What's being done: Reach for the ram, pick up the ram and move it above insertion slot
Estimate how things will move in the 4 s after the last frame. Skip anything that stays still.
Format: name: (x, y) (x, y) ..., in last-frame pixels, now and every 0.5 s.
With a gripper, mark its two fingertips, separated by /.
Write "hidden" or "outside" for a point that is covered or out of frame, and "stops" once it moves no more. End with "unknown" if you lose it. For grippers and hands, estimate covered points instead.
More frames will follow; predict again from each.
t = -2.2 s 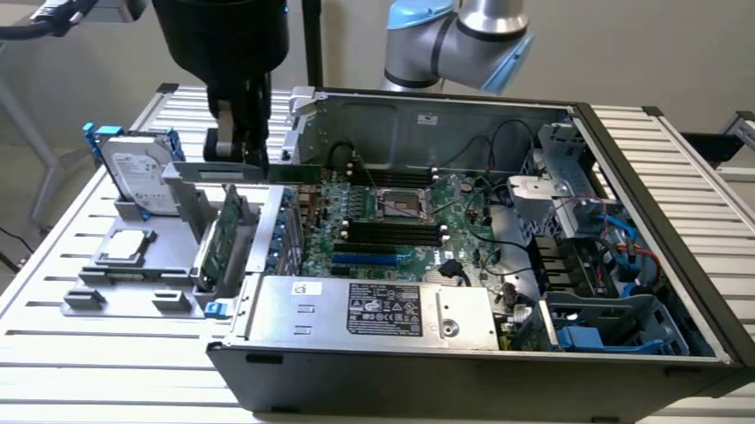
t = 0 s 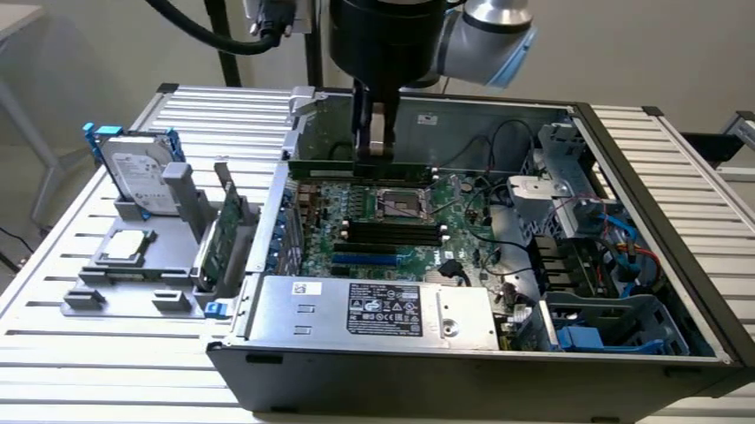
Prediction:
green RAM stick: (357, 171) (373, 167) (388, 164) (398, 163) (405, 163) (408, 163) (412, 163) stops
gripper: (366, 171)/(367, 174) (383, 168)/(383, 171) (396, 164)/(397, 167) (407, 164)/(408, 166) (413, 162)/(413, 165) (417, 164)/(417, 166) stops

